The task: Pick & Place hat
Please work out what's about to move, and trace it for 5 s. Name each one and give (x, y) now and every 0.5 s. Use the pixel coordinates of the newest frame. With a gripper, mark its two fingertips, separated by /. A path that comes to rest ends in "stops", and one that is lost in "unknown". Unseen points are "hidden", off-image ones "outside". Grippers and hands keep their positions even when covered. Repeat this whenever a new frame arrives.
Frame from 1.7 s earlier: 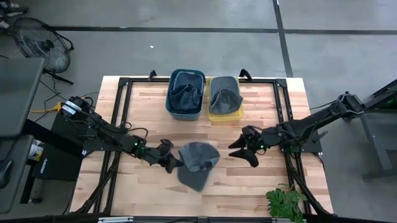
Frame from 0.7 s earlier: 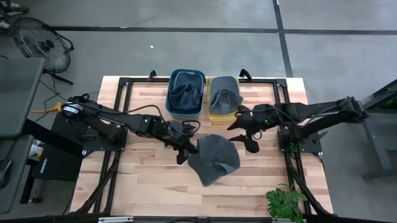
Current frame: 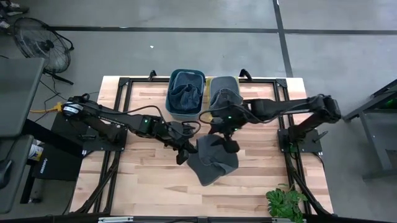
gray baseball cap: (212, 159) (212, 160) (212, 159) (214, 154) (223, 146) (234, 128) (236, 108) (235, 105) (230, 110) (230, 111) (230, 122)
robot's left gripper: (196, 152)/(196, 152) (196, 152)/(196, 152) (196, 151)/(196, 151) (197, 146)/(198, 150) (195, 140)/(198, 147) (199, 131)/(204, 137) (212, 116)/(216, 121) (215, 108)/(217, 111) (214, 103)/(216, 106) (215, 106)/(216, 106) (217, 114)/(217, 114)
robot's right gripper: (212, 145)/(209, 136) (208, 153)/(204, 145) (203, 149)/(203, 148) (203, 144)/(202, 144) (212, 135)/(212, 134) (231, 116)/(231, 116) (244, 95)/(244, 95) (245, 91)/(245, 91) (238, 96)/(238, 96) (239, 96)/(239, 96) (252, 99)/(254, 92)

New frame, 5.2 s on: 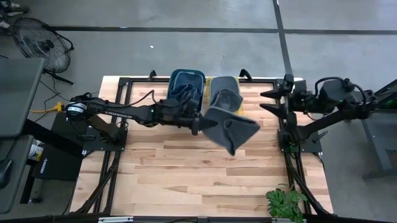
gray baseball cap: (230, 129) (223, 137) (225, 137) (229, 137) (230, 138) (233, 139) (239, 139) (247, 124) (248, 111) (238, 103) (227, 93)
robot's left gripper: (217, 123)/(217, 123) (212, 129)/(212, 129) (217, 130)/(217, 130) (219, 131)/(219, 132) (221, 131)/(221, 131) (221, 131)/(222, 132) (222, 120)/(224, 124) (213, 102)/(218, 108) (211, 109)/(215, 114) (210, 110)/(214, 115) (192, 100)/(195, 105)
robot's right gripper: (259, 105)/(260, 95) (246, 122)/(247, 113) (231, 127)/(232, 119) (229, 126)/(230, 119) (231, 125)/(231, 122) (231, 122)/(231, 122) (237, 121)/(237, 120) (246, 105)/(246, 105) (255, 99)/(255, 99) (243, 86)/(243, 86) (234, 73)/(235, 73)

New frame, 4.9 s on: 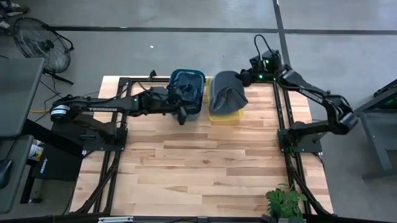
robot's left gripper: (195, 102)/(198, 107) (187, 96)/(188, 101) (183, 88)/(183, 93) (182, 88)/(182, 93) (182, 89)/(182, 93) (182, 91)/(181, 95) (172, 92)/(172, 97) (164, 102)/(163, 106) (153, 103)/(153, 106) stops
robot's right gripper: (235, 77)/(235, 77) (234, 76)/(234, 76) (230, 80)/(231, 80) (231, 82)/(231, 82) (229, 82)/(231, 82) (228, 78)/(232, 76) (237, 79)/(239, 77) (243, 99)/(244, 96) (257, 110)/(257, 107) (260, 110)/(259, 106) (255, 118)/(254, 114)

